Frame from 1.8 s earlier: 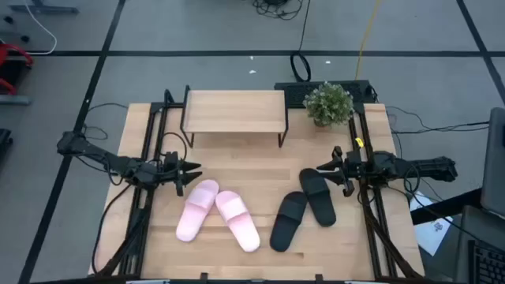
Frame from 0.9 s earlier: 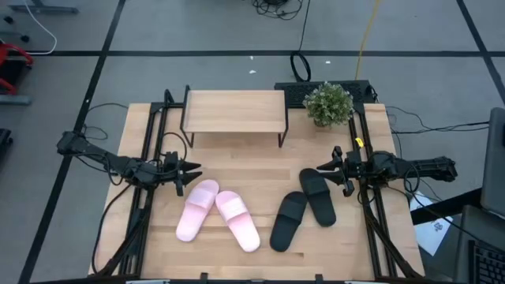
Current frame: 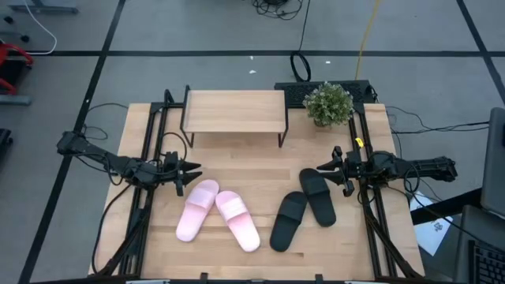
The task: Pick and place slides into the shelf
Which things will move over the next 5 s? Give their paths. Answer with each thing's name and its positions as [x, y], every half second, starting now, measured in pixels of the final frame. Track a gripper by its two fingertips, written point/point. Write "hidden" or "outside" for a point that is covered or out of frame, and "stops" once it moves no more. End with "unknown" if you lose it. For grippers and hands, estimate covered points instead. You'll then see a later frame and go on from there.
robot's left gripper: [201, 167]/[202, 174] [201, 167]/[202, 174] [198, 158]/[197, 163] [193, 153]/[189, 157] [195, 166]/[194, 172] [186, 205]/[189, 212] [186, 199]/[188, 208] [197, 204]/[197, 214] [198, 201]/[198, 211] [198, 198]/[198, 207] [198, 197]/[199, 202]
robot's right gripper: [317, 176]/[316, 171] [319, 172]/[317, 168] [370, 149]/[366, 143] [373, 146]/[369, 140] [381, 154]/[377, 147] [365, 153]/[361, 144] stops

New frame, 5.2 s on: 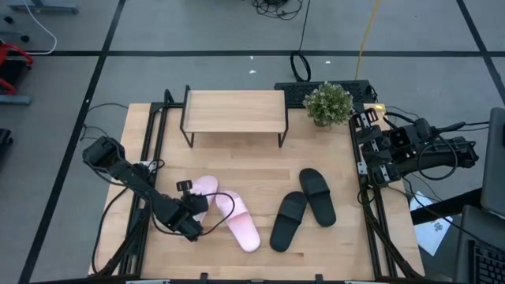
pink slide sandal: [197, 206] [196, 204] [207, 173] [200, 106] [203, 99] [201, 106] [201, 106] [200, 106] [200, 106] [198, 108] [195, 110]
robot's left gripper: [198, 200]/[199, 201] [193, 194]/[193, 194] [200, 157]/[200, 157] [192, 98]/[192, 98] [202, 91]/[202, 91] [198, 95]/[198, 95] [196, 95]/[196, 95] [196, 96]/[196, 96] [196, 96]/[196, 96] [196, 96]/[196, 96] [193, 101]/[193, 102]
robot's right gripper: [365, 152]/[361, 143] [365, 152]/[361, 143] [364, 152]/[361, 143] [361, 144]/[358, 135] [358, 140]/[355, 131] stops

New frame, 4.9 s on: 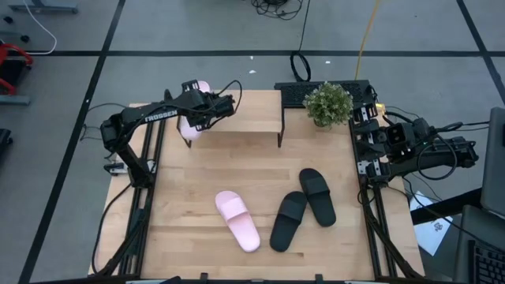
robot's left gripper: [194, 101]/[194, 101] [194, 101]/[195, 103] [193, 98]/[196, 106] [195, 101]/[200, 114] [212, 157]/[215, 172] [229, 199]/[231, 213] [237, 216]/[238, 229] [238, 214]/[241, 227] [236, 216]/[241, 228] [231, 212]/[236, 223] [223, 205]/[228, 213]
robot's right gripper: [357, 141]/[355, 132] [357, 141]/[355, 132] [357, 141]/[355, 132] [357, 140]/[355, 131] [338, 146]/[336, 138] [307, 167]/[304, 159] [320, 166]/[317, 158] [320, 166]/[316, 158] [322, 172]/[318, 164] [324, 172]/[320, 164] [326, 178]/[321, 171]

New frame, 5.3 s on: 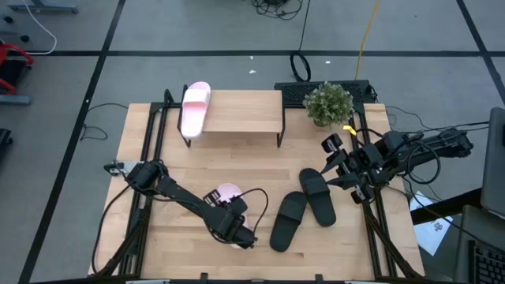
pink slide sandal: [233, 215] [232, 216] [241, 214] [258, 202] [246, 136] [233, 102] [233, 94] [230, 97] [223, 103] [222, 106] [220, 109]
robot's left gripper: [225, 208]/[226, 209] [226, 211]/[226, 212] [231, 207]/[231, 207] [248, 188]/[248, 188] [235, 121]/[235, 121] [218, 85]/[218, 85] [224, 83]/[224, 83] [217, 87]/[217, 87] [216, 91]/[216, 91] [215, 94]/[215, 94] [213, 98]/[213, 98]
robot's right gripper: [327, 181]/[323, 173] [327, 181]/[323, 173] [327, 181]/[322, 173] [330, 174]/[326, 165] [326, 154]/[326, 145] [325, 139]/[326, 131] [325, 130]/[328, 122] [326, 125]/[329, 117] stops

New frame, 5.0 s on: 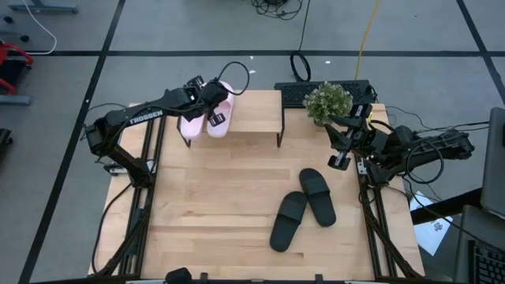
robot's left gripper: [213, 98]/[213, 98] [212, 96]/[213, 98] [209, 94]/[213, 100] [211, 92]/[217, 101] [208, 95]/[217, 108] [234, 147]/[237, 164] [267, 186]/[266, 202] [275, 201]/[272, 216] [283, 213]/[280, 227] [287, 203]/[287, 217] [285, 203]/[285, 205]
robot's right gripper: [327, 124]/[330, 116] [327, 124]/[330, 116] [327, 124]/[330, 116] [327, 124]/[330, 116] [309, 138]/[311, 131] [303, 175]/[304, 169] [318, 193]/[317, 187] [315, 190]/[314, 184] [309, 186]/[309, 180] stops

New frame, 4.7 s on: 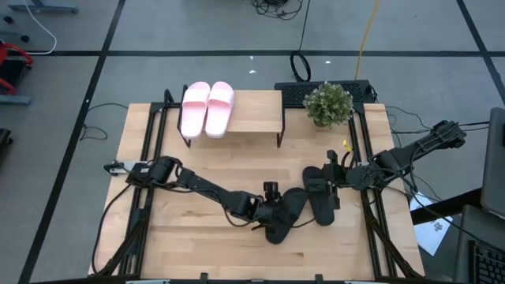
black slide sandal: [286, 215] [286, 211] [275, 178] [263, 145] [252, 111] [248, 112] stops
robot's left gripper: [285, 198]/[285, 208] [285, 204]/[285, 205] [262, 183]/[262, 183] [247, 108]/[247, 108] [246, 99]/[246, 99] [243, 101]/[243, 101] [242, 95]/[242, 95] [242, 101]/[242, 101] [240, 100]/[241, 102] [235, 99]/[239, 105] [233, 90]/[239, 100]
robot's right gripper: [308, 185]/[308, 179] [308, 185]/[308, 178] [306, 184]/[306, 178] [303, 176]/[303, 170] [301, 169]/[302, 163] [301, 169]/[302, 163] [301, 168]/[302, 162] [302, 165]/[303, 159] [301, 163]/[302, 157] [301, 163]/[302, 157] [308, 178]/[309, 171]

